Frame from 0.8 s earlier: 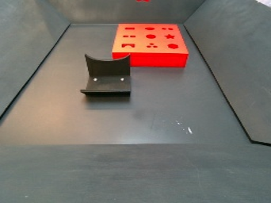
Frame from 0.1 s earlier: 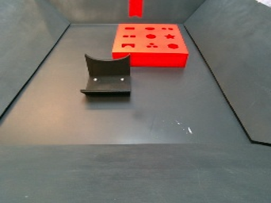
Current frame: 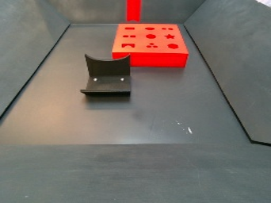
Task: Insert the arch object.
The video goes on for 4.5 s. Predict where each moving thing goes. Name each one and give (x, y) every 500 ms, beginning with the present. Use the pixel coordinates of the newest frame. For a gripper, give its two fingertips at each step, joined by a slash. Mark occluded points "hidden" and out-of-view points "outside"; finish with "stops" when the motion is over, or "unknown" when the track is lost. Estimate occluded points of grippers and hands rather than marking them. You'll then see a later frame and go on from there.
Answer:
red arch peg: (133, 11) (128, 17) (125, 19) (125, 21) (127, 22) (128, 23) stops
robot gripper: outside outside outside outside outside (119, 2)/(136, 2) (119, 3)/(137, 3) (120, 4)/(138, 4) (120, 8)/(138, 8) (120, 11)/(138, 11)

